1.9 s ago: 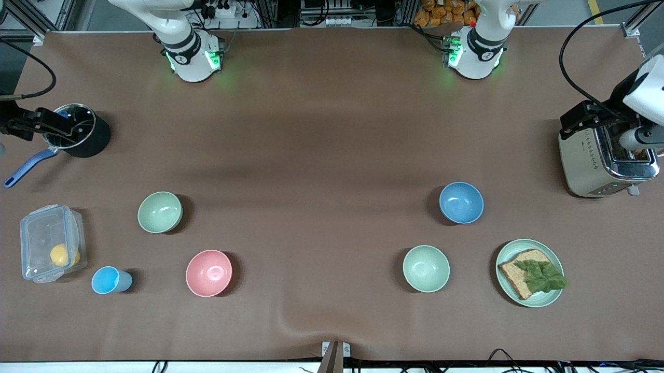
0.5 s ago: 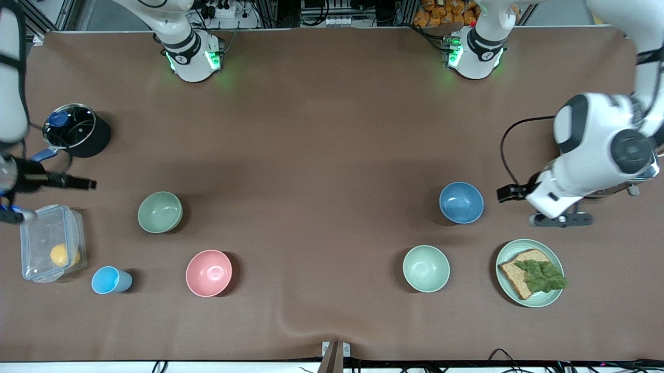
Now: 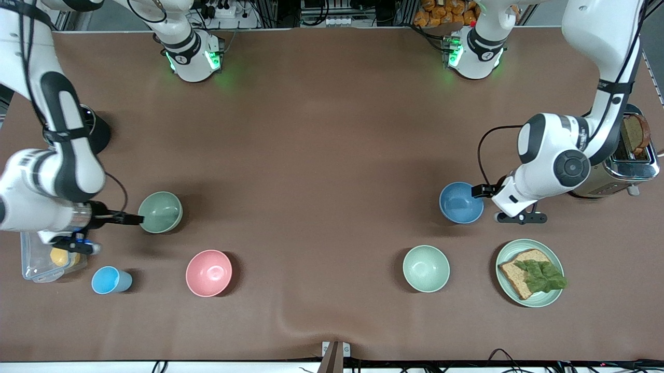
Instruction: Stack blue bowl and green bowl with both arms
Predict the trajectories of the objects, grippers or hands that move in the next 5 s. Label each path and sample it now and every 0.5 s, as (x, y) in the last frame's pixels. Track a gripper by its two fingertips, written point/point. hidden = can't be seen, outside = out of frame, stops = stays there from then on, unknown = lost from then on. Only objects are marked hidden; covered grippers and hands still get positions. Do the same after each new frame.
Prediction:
green bowl: (160, 212) (160, 212) (165, 213) (183, 215) (225, 215) (266, 216) (307, 217) (319, 215) stops
blue bowl: (461, 202) (461, 202) (461, 202) (460, 201) (457, 197) (445, 198) (433, 199) (420, 196) (408, 195) (383, 197) (364, 196)
robot's left gripper: (476, 196)/(504, 196) (471, 195)/(495, 195) (471, 197)/(491, 197) (474, 197)/(485, 198) (478, 198)/(479, 198) (473, 201)/(474, 201) (459, 201)/(460, 201) (440, 197)/(442, 197) (428, 194)/(430, 194) (403, 195)/(405, 195) (384, 193)/(385, 193)
robot's right gripper: (117, 214)/(141, 219) (138, 212)/(159, 216) (149, 215)/(152, 215) (164, 210)/(165, 210) (219, 202)/(221, 203) (286, 197)/(287, 198) (311, 203)/(312, 204) (307, 203)/(309, 204) (294, 195)/(302, 206) (265, 188)/(276, 215) (288, 205)/(293, 231)

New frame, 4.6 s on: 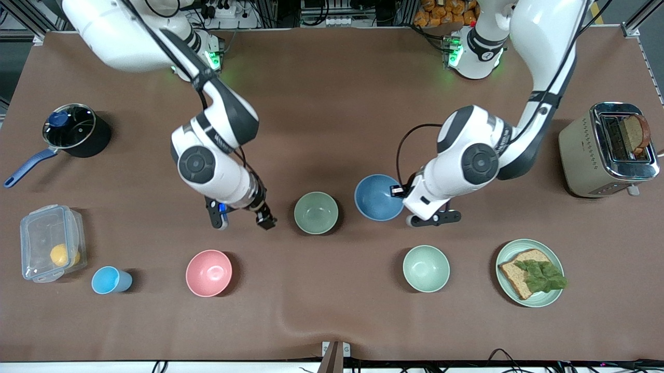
blue bowl: (379, 197) (362, 196) (344, 195) (334, 199) (324, 205) (316, 210) stops
robot's left gripper: (399, 195)/(401, 195) (381, 192)/(382, 192) (364, 189)/(365, 189) (349, 193)/(351, 193) (340, 200)/(342, 200) (336, 204)/(338, 204) (334, 205)/(335, 205) (331, 205)/(336, 204) (324, 213)/(349, 204) (420, 202)/(454, 190) (504, 180)/(544, 173)
robot's right gripper: (265, 192)/(274, 220) (290, 204)/(295, 230) (287, 206)/(291, 232) (287, 206)/(291, 232) (284, 208)/(287, 234) (285, 208)/(288, 234) (285, 209)/(288, 235) (283, 211)/(285, 237) (276, 212)/(279, 239) (260, 210)/(270, 236) (206, 207)/(233, 220)

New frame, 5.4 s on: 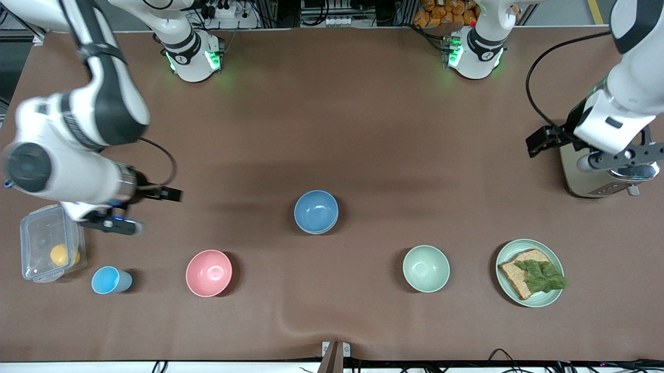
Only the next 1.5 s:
robot's left gripper: (532, 154)/(573, 147) (542, 146)/(584, 139) (543, 140)/(586, 134) (538, 137)/(581, 131)
robot's right gripper: (145, 190)/(178, 196) (67, 158)/(107, 162) (56, 147)/(97, 149) (57, 144)/(98, 143)

